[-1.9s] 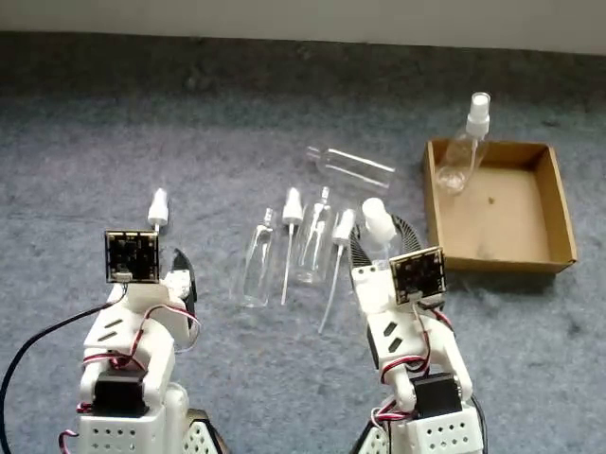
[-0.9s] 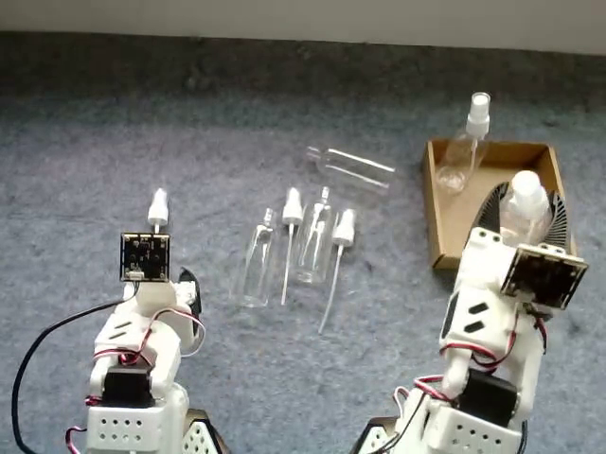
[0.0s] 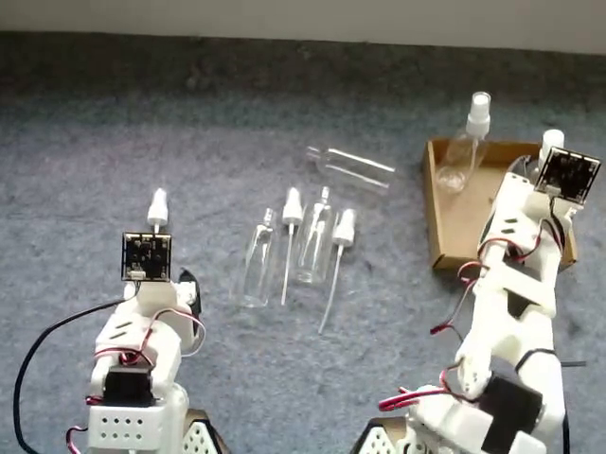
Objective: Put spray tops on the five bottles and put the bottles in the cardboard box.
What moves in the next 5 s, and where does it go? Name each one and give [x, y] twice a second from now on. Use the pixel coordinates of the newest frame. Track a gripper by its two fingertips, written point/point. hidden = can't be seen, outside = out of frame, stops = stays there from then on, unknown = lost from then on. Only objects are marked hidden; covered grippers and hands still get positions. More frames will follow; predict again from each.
clear bottle with white spray top: [541, 172] [546, 157] [546, 148] [537, 141] [531, 139] [533, 133] [534, 133] [534, 138] [533, 143] stops
right gripper: [527, 156]/[562, 166] [537, 134]/[567, 149] [537, 123]/[567, 138] [529, 117]/[559, 129] [523, 115]/[554, 127] [524, 110]/[555, 121] [525, 110]/[559, 123] [523, 117]/[566, 133] [519, 126]/[574, 146] [521, 132]/[577, 153] [526, 134]/[588, 160]

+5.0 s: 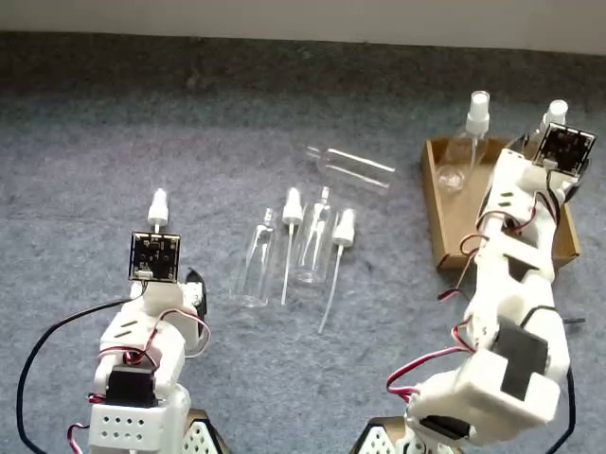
clear plastic bottle: [314, 239] [314, 239] [314, 239] [314, 239] [314, 239] [314, 239] [313, 237] [320, 231] [339, 232] [376, 266] [397, 302]
right gripper: [526, 134]/[588, 160] [486, 172]/[550, 185] [435, 199]/[497, 203] [368, 210]/[425, 209] [302, 222]/[352, 216] [295, 224]/[343, 219] [293, 224]/[335, 220] [301, 217]/[340, 213] [318, 215]/[357, 211] [351, 251]/[389, 243] [375, 289]/[415, 280]

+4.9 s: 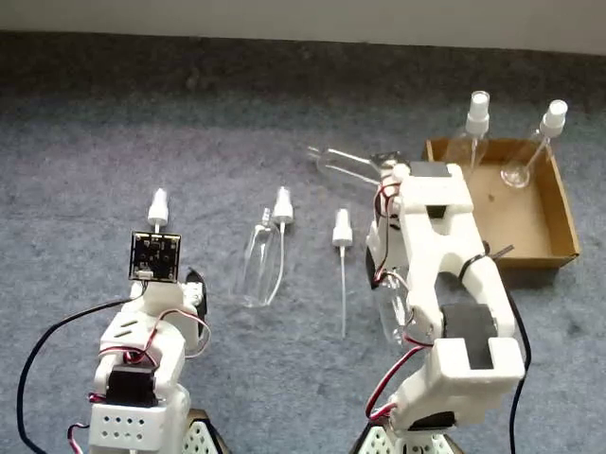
clear plastic bottle: [394, 299] [407, 313] [404, 318] [403, 322] [401, 323] [400, 323] [400, 322] [398, 321] stops
right gripper: [374, 288]/[412, 279] [379, 290]/[429, 286] [381, 307]/[433, 301] [381, 322]/[434, 314] [378, 332]/[431, 322] [377, 329]/[429, 318] [376, 320]/[429, 309] [373, 316]/[425, 305] [368, 316]/[419, 304] [365, 316]/[415, 303] [364, 315]/[415, 302]

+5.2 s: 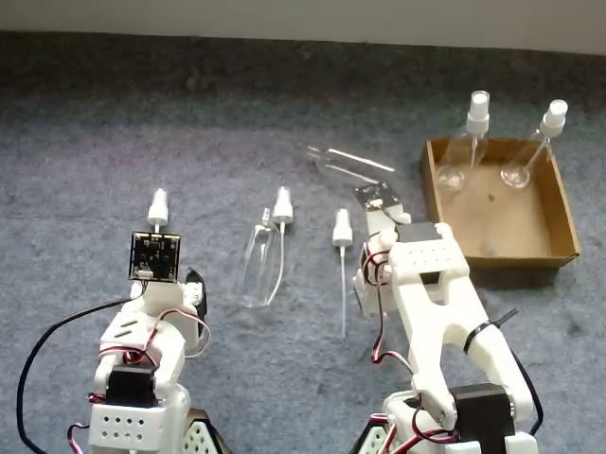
clear plastic bottle: [395, 318] [395, 321] [395, 321] [395, 318] [402, 286] [407, 260] [410, 249] [418, 243] [411, 242] stops
left gripper: [176, 268]/[190, 269] [176, 268]/[190, 269] [176, 268]/[190, 269] [176, 268]/[190, 269] [177, 271]/[192, 273] [180, 278]/[194, 281] [180, 279]/[194, 283] [179, 282]/[193, 286] [172, 296]/[187, 300] [160, 294]/[178, 300] [139, 267]/[165, 276]
right gripper: [364, 314]/[415, 301] [365, 323]/[413, 307] [365, 323]/[407, 309] [365, 318]/[405, 305] [369, 270]/[419, 263] [373, 232]/[428, 229] [377, 219]/[433, 218] [387, 225]/[444, 224] [380, 223]/[433, 223] [377, 221]/[427, 222] [380, 219]/[428, 221]

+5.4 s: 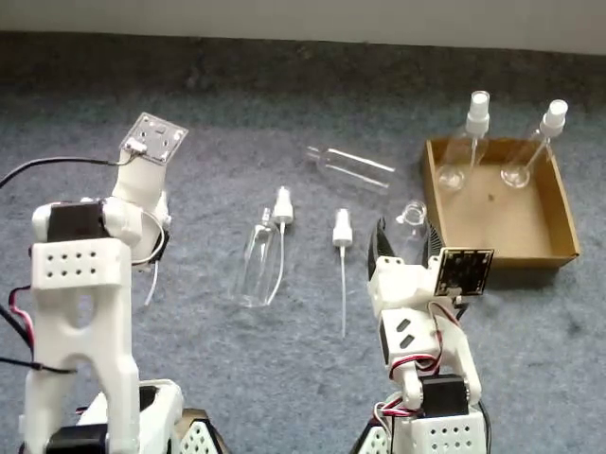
clear plastic bottle: [410, 241] [409, 244] [408, 245] [408, 245] [408, 245] [409, 235] [410, 225] [372, 229] [366, 231] [360, 233] [356, 235]
white spray top with tube: [157, 227] [157, 227] [157, 227] [156, 228] [151, 227] [160, 202] [226, 184] [298, 133] [337, 144] [353, 154] [354, 166]
left gripper: [123, 245]/[154, 257] [135, 221]/[171, 232] [141, 215]/[176, 224] [144, 217]/[172, 224] [146, 215]/[166, 221] [161, 177]/[183, 184] [223, 137]/[248, 141] [286, 103]/[327, 113] [320, 111]/[367, 128] [335, 121]/[382, 139] [337, 134]/[380, 154]
right gripper: [382, 218]/[428, 220] [381, 220]/[427, 223] [381, 221]/[426, 224] [381, 221]/[426, 224] [381, 221]/[426, 224] [383, 212]/[429, 215] [383, 201]/[433, 202] [342, 210]/[390, 197] [337, 213]/[384, 199] [331, 218]/[378, 203] [328, 220]/[374, 206]

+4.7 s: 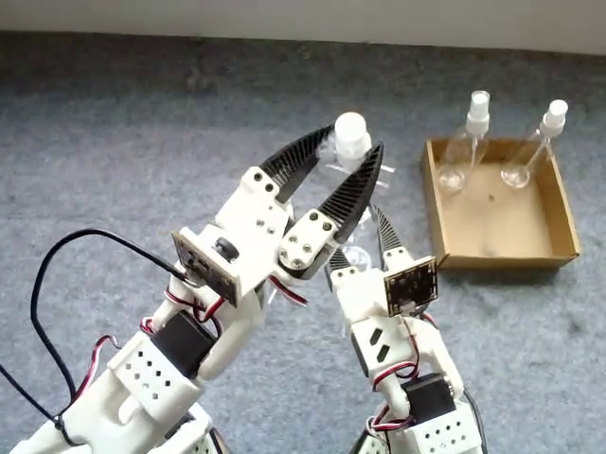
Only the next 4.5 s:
clear plastic bottle: [357, 235] [356, 236] [353, 239] [353, 240] [354, 240] [355, 241] [356, 243] [353, 248] stops
white spray top with tube: [353, 158] [354, 171] [353, 205] [354, 217] [354, 219] [354, 222] [356, 224] [351, 227] [349, 231] [349, 236]
left gripper: [335, 125]/[382, 143] [339, 141]/[380, 162] [342, 184]/[374, 204] [343, 197]/[376, 214] [343, 199]/[376, 216] [342, 200]/[375, 218] [345, 203]/[377, 223] [340, 207]/[371, 225] [339, 211]/[369, 229] [340, 215]/[369, 233]
right gripper: [329, 219]/[375, 205] [328, 220]/[374, 206] [325, 221]/[372, 207] [327, 220]/[371, 206] [328, 220]/[370, 204] [329, 219]/[370, 202] [330, 220]/[370, 203] [329, 229]/[369, 214] [328, 233]/[367, 217] [326, 234]/[365, 217]

